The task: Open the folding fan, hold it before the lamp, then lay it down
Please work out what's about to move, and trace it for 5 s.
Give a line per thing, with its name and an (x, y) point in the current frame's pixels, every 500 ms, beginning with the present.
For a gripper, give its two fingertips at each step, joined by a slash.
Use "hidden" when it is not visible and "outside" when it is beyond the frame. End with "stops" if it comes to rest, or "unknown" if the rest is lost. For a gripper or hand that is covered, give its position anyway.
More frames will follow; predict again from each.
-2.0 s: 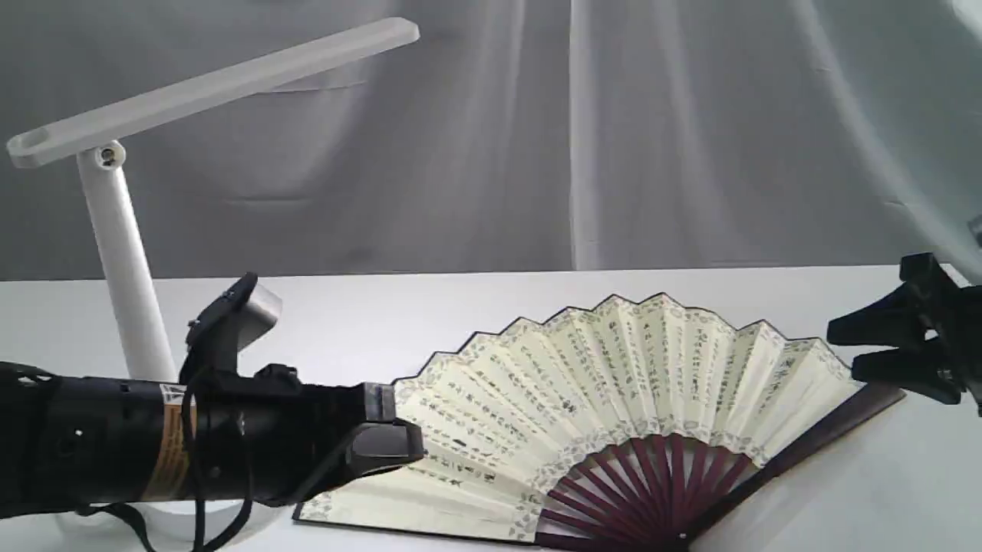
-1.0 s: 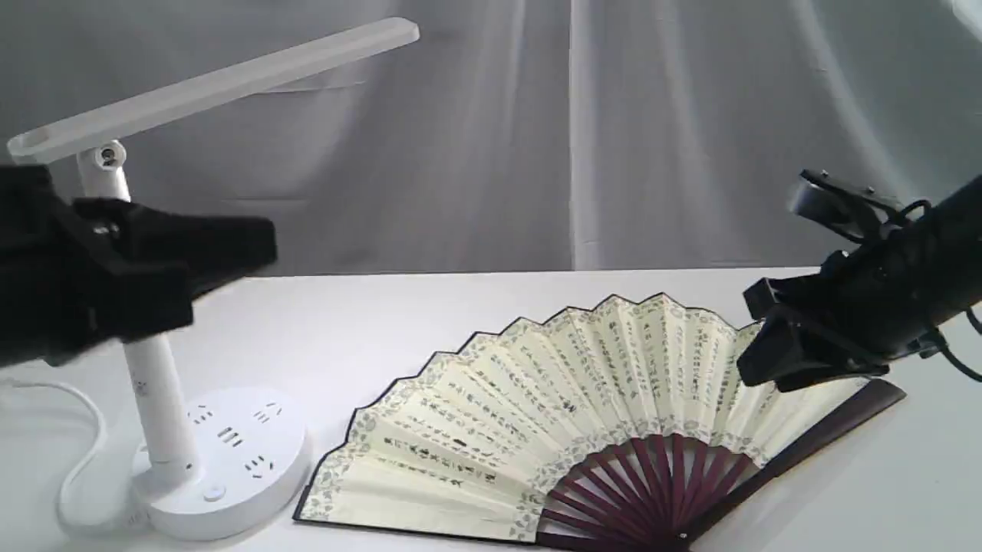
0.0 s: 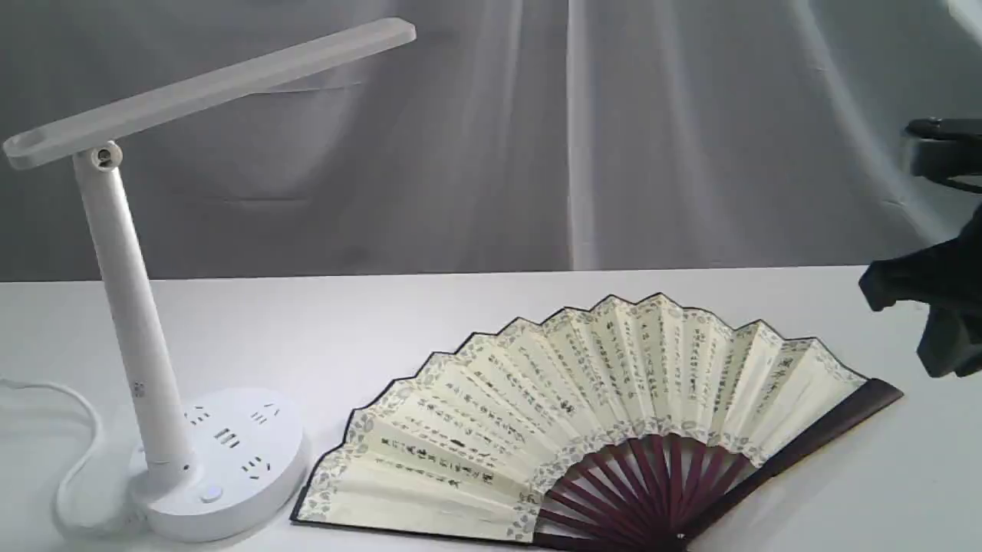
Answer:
robot's left gripper: outside (11, 474)/(12, 474) outside outside outside outside outside outside outside outside outside
robot's right gripper: (926, 349)/(941, 348) outside outside outside outside outside outside outside outside outside outside

